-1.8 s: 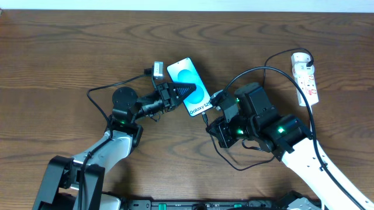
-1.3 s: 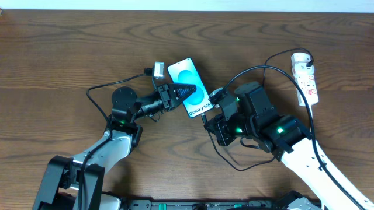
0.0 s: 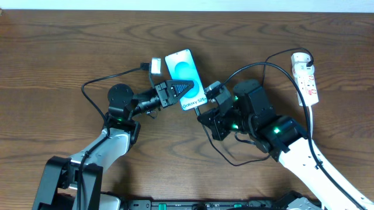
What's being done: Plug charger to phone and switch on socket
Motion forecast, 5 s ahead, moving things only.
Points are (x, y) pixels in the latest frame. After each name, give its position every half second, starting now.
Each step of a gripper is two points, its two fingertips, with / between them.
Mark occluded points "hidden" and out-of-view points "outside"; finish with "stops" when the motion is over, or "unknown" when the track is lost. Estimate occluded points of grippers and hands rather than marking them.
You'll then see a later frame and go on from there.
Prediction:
Galaxy smartphone with blue screen: (186, 79) (187, 79) (190, 82) (191, 84) (190, 83) (188, 79) (189, 77) (197, 81) (206, 86) (212, 90) (208, 93)
black charger cable: (258, 111) (258, 111) (259, 112) (259, 113) (260, 113) (260, 111) (259, 110) (261, 113) (262, 116) stops
robot's left gripper: (193, 84)/(194, 84) (196, 89)/(197, 89) (198, 90)/(198, 90) (199, 95)/(199, 95) (198, 91)/(198, 91) (198, 88)/(198, 88) (198, 86)/(198, 86) (203, 91)/(203, 91) (207, 106)/(207, 106) (215, 104)/(216, 104) (210, 106)/(210, 106)
robot's right gripper: (199, 116)/(199, 116) (201, 117)/(201, 117) (205, 117)/(205, 117) (205, 117)/(217, 110) (204, 121)/(214, 114) (204, 119)/(206, 117) (204, 114)/(204, 114) (212, 119)/(224, 112) (244, 111)/(266, 102) (246, 111)/(268, 104) (248, 109)/(271, 102)

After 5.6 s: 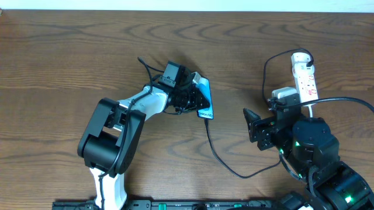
robot's left gripper: (206, 106)/(210, 105) (201, 105)/(207, 104) (199, 103)/(208, 102) (193, 101)/(203, 100) (150, 87)/(172, 82) (90, 104)/(122, 97) (81, 152)/(115, 147) (77, 167)/(114, 166) (76, 179)/(113, 177) (74, 183)/(111, 178) (77, 183)/(114, 181)
robot's right gripper: (248, 109)/(272, 102) (247, 109)/(272, 102) (247, 110)/(272, 103) (247, 110)/(272, 103) (242, 114)/(270, 107) (223, 109)/(253, 101) (215, 110)/(243, 102) (209, 113)/(237, 105) (207, 115)/(234, 107) (207, 115)/(234, 107) (209, 119)/(236, 111)

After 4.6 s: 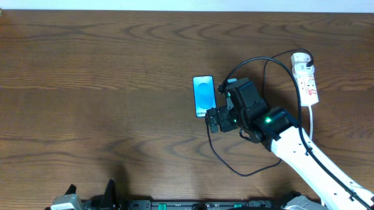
robot's left gripper: (75, 183)/(112, 179) (78, 183)/(114, 182) (62, 162)/(103, 163) (80, 125)/(115, 124) (95, 117)/(124, 116) (102, 120)/(129, 119) (102, 119)/(129, 118) (103, 120)/(130, 119) stops
robot's right gripper: (207, 116)/(234, 108) (209, 119)/(236, 111) (208, 118)/(235, 110) (222, 113)/(223, 112) (243, 120)/(243, 120) (280, 103)/(280, 103) (298, 104)/(298, 104) (327, 104)/(327, 104) (338, 82)/(338, 82) (330, 69)/(330, 69) (319, 71)/(319, 71)

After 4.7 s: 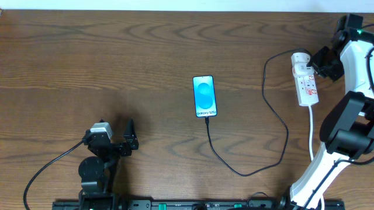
robot's right gripper: (320, 73)/(320, 73) (319, 70)/(319, 70) (318, 71)/(318, 71) (318, 73)/(318, 73) (313, 77)/(313, 77) (313, 78)/(313, 78) (312, 82)/(312, 82) (327, 77)/(327, 77) (317, 74)/(317, 74) (316, 74)/(316, 74) (313, 75)/(313, 75)

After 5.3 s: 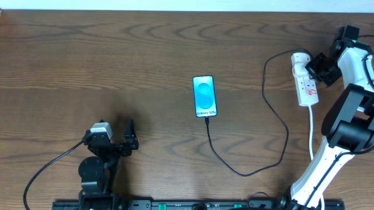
robot's right gripper: (311, 76)/(311, 76) (368, 50)/(368, 50) outside (326, 139)/(359, 122) outside outside (292, 142)/(344, 131) (274, 125)/(311, 117) (264, 122)/(297, 115) (266, 122)/(299, 116) (269, 121)/(302, 117)

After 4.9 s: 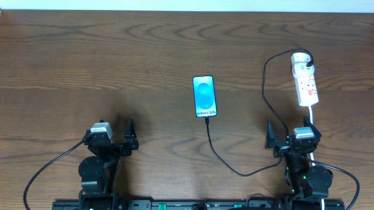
robot's right gripper: (269, 121)/(302, 117) (269, 121)/(302, 117) (269, 121)/(302, 117) (269, 121)/(302, 117) (269, 121)/(302, 117) (269, 121)/(302, 117) (269, 121)/(302, 117) (279, 118)/(312, 120) (283, 117)/(314, 122) stops

